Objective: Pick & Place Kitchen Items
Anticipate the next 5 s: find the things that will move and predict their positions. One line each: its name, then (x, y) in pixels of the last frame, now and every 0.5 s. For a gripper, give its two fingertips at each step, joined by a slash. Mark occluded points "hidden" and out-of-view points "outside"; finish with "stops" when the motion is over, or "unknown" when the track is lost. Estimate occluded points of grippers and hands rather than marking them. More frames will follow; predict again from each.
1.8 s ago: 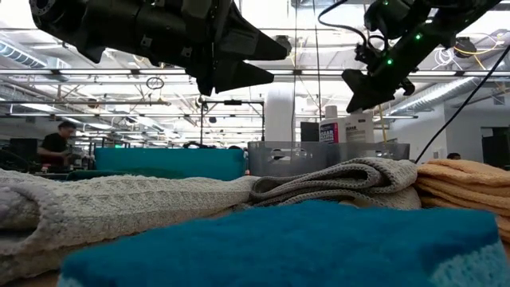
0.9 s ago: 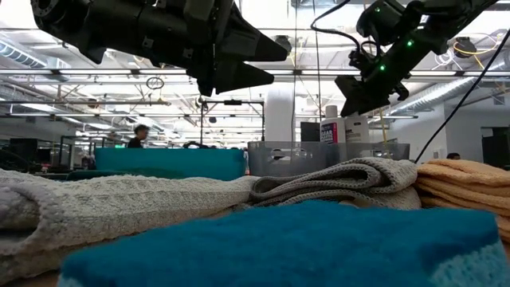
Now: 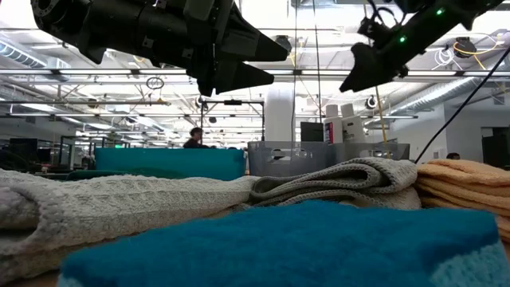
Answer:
white plastic cleaner bottle: hidden hidden hidden hidden hidden hidden hidden hidden hidden (507, 89) (450, 123)
robot's right gripper: (351, 84)/(360, 84) (358, 83)/(368, 82) (335, 23)/(337, 32) outside outside outside outside outside outside outside (439, 16)/(438, 18)

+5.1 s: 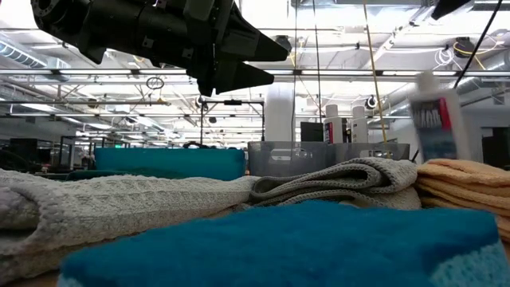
white plastic cleaner bottle: (439, 129) hidden hidden hidden hidden hidden hidden hidden hidden (402, 140) (347, 57)
robot's left gripper: (276, 78)/(289, 54) (276, 78)/(289, 54) (276, 78)/(289, 54) (276, 78)/(289, 54) (276, 78)/(289, 54) (276, 78)/(289, 54) (276, 78)/(289, 54) (276, 78)/(289, 54) (276, 78)/(289, 54) (276, 78)/(289, 54) (279, 66)/(293, 38)
robot's right gripper: (432, 17)/(432, 17) (417, 43)/(416, 43) (432, 117)/(410, 118) (458, 153)/(430, 151) (467, 149)/(438, 148) (461, 168)/(439, 164) (419, 145)/(398, 139) (431, 167)/(407, 161) (430, 172)/(420, 169) (371, 104)/(366, 103) outside

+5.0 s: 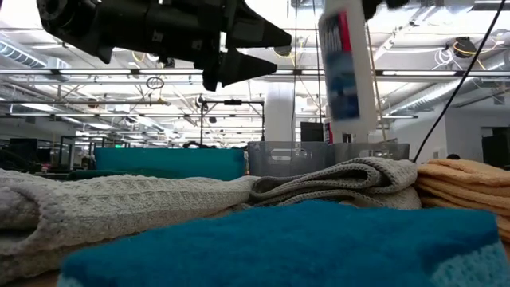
white plastic cleaner bottle: (347, 57) (342, 46) (348, 18) (336, 31) (324, 45) (313, 57) (309, 63) (312, 60) (318, 56) (339, 71) (350, 98)
robot's left gripper: (279, 66)/(293, 38) (290, 60)/(300, 19) (296, 38)/outside (350, 28)/outside (350, 39)/(346, 22) (331, 79)/(335, 72) (327, 74)/(332, 71) (327, 75)/(332, 70) (328, 80)/(334, 75) (306, 100)/(329, 93) (305, 105)/(330, 97)
robot's right gripper: outside outside outside outside outside (340, 10)/(340, 18) (338, 12)/(339, 22) (323, 14)/(322, 23) (319, 6)/(317, 12) (341, 24)/(343, 27) (350, 60)/(354, 60)

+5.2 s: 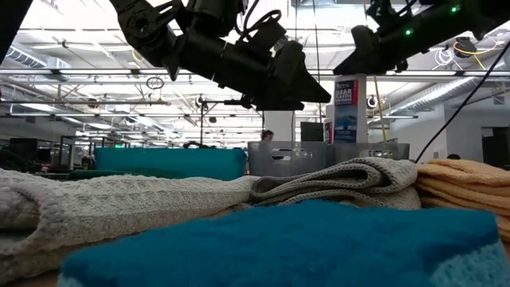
white plastic cleaner bottle: (350, 108) (348, 124) (347, 133) (344, 136) stops
robot's right gripper: (345, 68)/(349, 69) (341, 84)/(345, 85) (339, 95)/(343, 96) (339, 101)/(343, 103) (335, 102)/(344, 105) (335, 88)/(344, 90) (351, 68)/(358, 72) (376, 40)/(375, 47) outside outside/(495, 5) outside

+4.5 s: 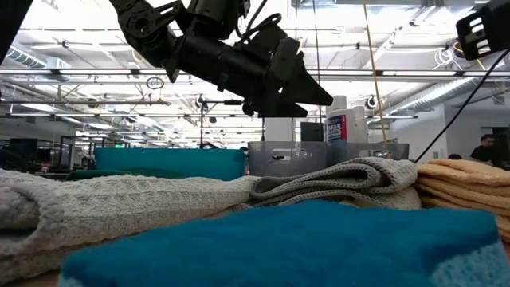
robot's right gripper: outside/(495, 5) outside outside outside outside stops

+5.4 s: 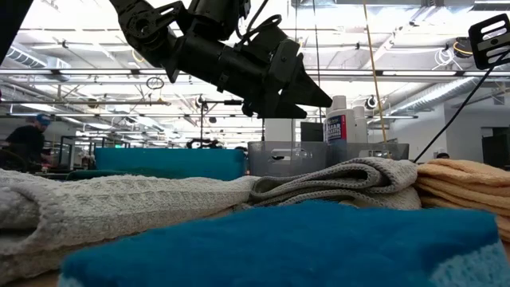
white plastic cleaner bottle: hidden hidden hidden hidden hidden (504, 39) (478, 10) (430, 5) (414, 10) (397, 14) (392, 30)

